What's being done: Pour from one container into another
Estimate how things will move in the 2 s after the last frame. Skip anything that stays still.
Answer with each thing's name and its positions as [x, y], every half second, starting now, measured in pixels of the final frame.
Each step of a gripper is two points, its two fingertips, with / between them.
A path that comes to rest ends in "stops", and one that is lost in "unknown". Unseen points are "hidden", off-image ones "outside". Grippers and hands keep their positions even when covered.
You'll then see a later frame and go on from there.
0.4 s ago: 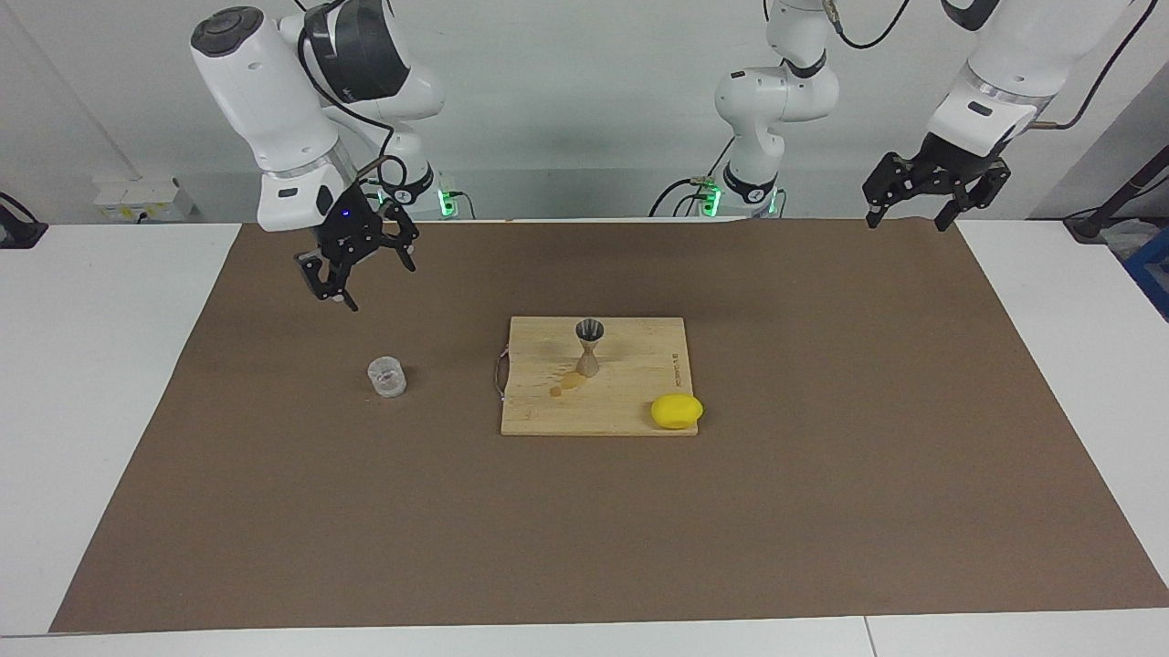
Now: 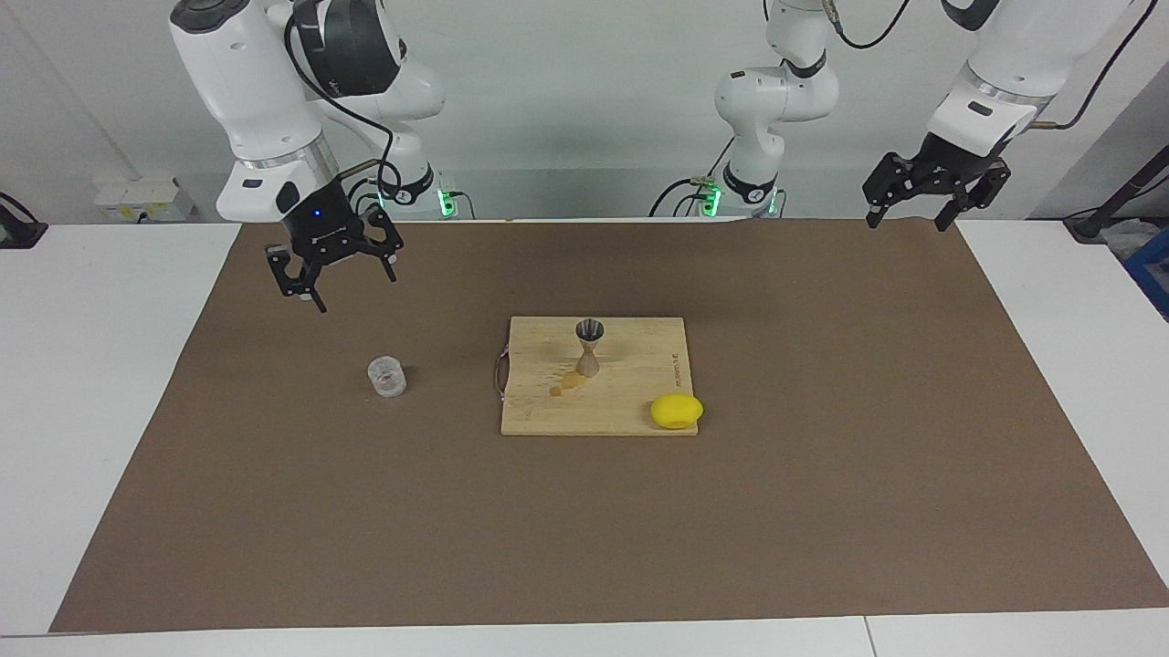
robot's right gripper: [321, 303]/[388, 282] [320, 272]/[382, 277] [313, 267]/[376, 271] [301, 270]/[366, 271] [301, 270]/[366, 271]

